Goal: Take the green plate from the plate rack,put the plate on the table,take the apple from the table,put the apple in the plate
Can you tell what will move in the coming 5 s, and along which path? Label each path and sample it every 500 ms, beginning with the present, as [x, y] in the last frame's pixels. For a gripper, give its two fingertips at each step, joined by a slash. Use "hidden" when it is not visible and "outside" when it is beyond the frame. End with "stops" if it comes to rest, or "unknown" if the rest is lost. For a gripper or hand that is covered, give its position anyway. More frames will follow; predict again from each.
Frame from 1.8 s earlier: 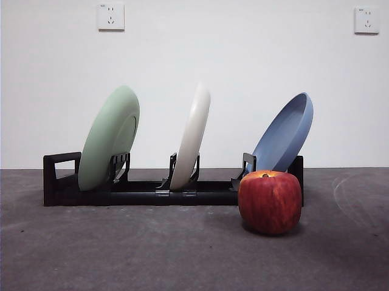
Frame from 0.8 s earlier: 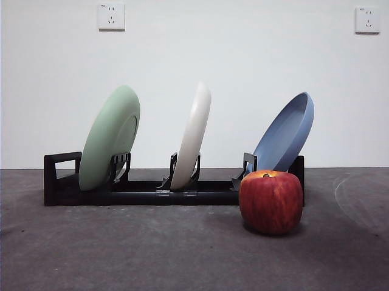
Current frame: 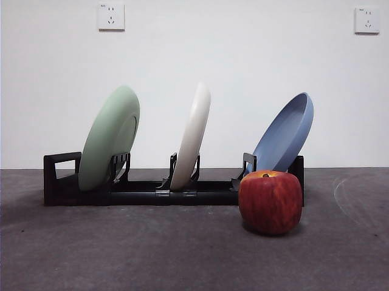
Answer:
green plate: [109, 138] [109, 138] [109, 138] [109, 138] [109, 138] [108, 137] [111, 105] [112, 35] hidden hidden [55, 106]
black plate rack: [173, 184] [173, 184] [173, 184] [173, 184] [173, 184] [173, 184] [168, 185] [163, 185] stops
white plate: [191, 137] [191, 137] [191, 137] [191, 137] [191, 137] [191, 137] [187, 137] [184, 137] stops
blue plate: [281, 141] [281, 141] [281, 141] [281, 141] [281, 141] [281, 141] [277, 142] [273, 142] stops
left gripper: outside outside outside outside [106, 80]/[144, 70] [113, 96]/[137, 94] [124, 68]/[138, 70] outside outside outside outside

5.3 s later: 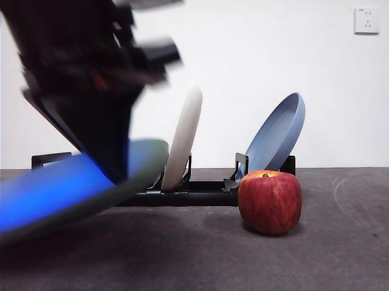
green plate: [72, 191] [87, 228] [85, 232] stops
red apple: [270, 202] [270, 202] [270, 202] [270, 202] [270, 202] [270, 202] [269, 202] [272, 203] [248, 136] [168, 76] [83, 91]
left gripper: [108, 175]/[120, 184] [141, 240]/[152, 251] [129, 245]/[164, 270] [137, 18]/[174, 6] outside outside outside outside outside outside outside
right gripper: outside outside outside outside [295, 0]/[341, 38] [236, 74]/[294, 90] [233, 158]/[295, 162] [236, 198]/[296, 193] [220, 135]/[274, 136] [135, 68]/[198, 86] [44, 78]/[119, 105]

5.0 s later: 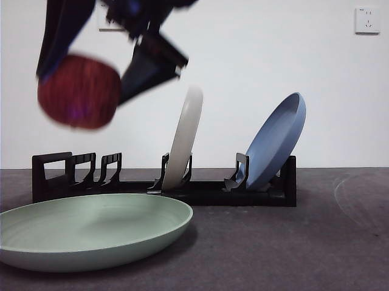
red apple: [80, 92] [89, 206] [87, 207] [85, 207] [81, 208] stops
right gripper: [40, 79]/[115, 105] [52, 209]/[124, 204] [49, 211]/[122, 206] [47, 217]/[129, 212] [55, 175]/[139, 181] [115, 35]/[180, 61] outside outside outside outside outside

